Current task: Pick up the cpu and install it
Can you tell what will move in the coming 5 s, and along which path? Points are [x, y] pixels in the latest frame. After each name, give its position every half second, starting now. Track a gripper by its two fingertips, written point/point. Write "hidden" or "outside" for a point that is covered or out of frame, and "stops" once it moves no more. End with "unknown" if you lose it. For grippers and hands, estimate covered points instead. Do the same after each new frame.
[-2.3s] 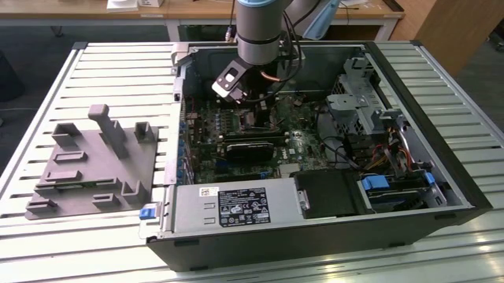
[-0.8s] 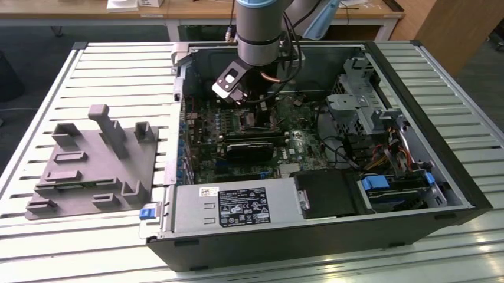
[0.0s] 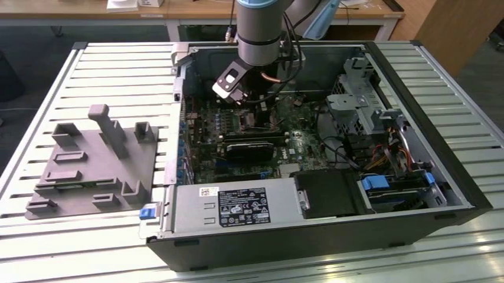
gripper: [259, 131]/[255, 117] [259, 131]/[255, 117] [259, 132]/[255, 116] [259, 130]/[255, 115] [258, 126]/[256, 117] [258, 124]/[256, 118] [257, 120]/[257, 119] [257, 119]/[257, 118] stops

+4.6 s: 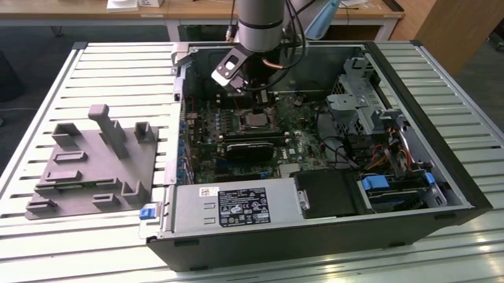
gripper: [258, 116]/[258, 116] [258, 114]/[258, 114] [258, 111]/[258, 111] [259, 106]/[259, 106] [259, 106]/[259, 106] [263, 106]/[263, 106] [270, 106]/[270, 106] [272, 106]/[272, 105] [275, 105]/[275, 105] stops

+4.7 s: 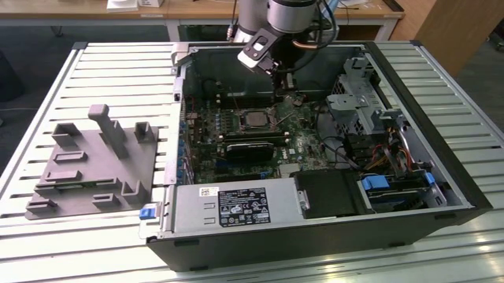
gripper: [277, 105]/[277, 105] [279, 105]/[278, 105] [279, 104]/[279, 104] [282, 104]/[282, 104] [286, 104]/[286, 103] [291, 103]/[291, 103] [292, 104]/[292, 103] [295, 104]/[295, 104] [297, 104]/[297, 104] stops

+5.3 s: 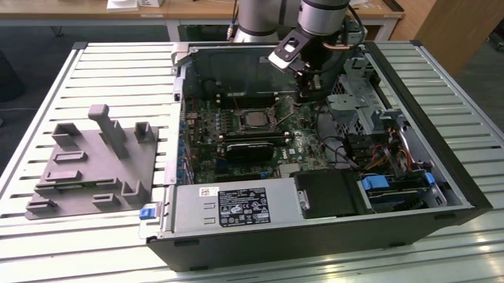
gripper: [300, 105]/[300, 105] [300, 107]/[300, 107] [299, 109]/[299, 109] [298, 109]/[298, 109] [296, 108]/[296, 108] [295, 109]/[295, 108] [293, 109]/[293, 108] stops

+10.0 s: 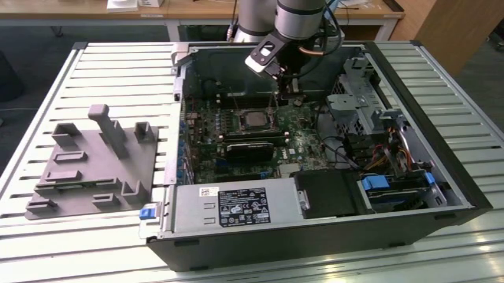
metal CPU socket load plate: [272, 107] [268, 108] [259, 112] [258, 117] stops
gripper: [282, 108]/[282, 108] [280, 108]/[280, 108] [279, 108]/[279, 108] [277, 109]/[277, 109] [275, 110]/[275, 110] [273, 110]/[273, 110] [269, 110]/[269, 110] [263, 111]/[263, 111] [259, 111]/[259, 111] [256, 111]/[256, 111] [255, 111]/[255, 111]

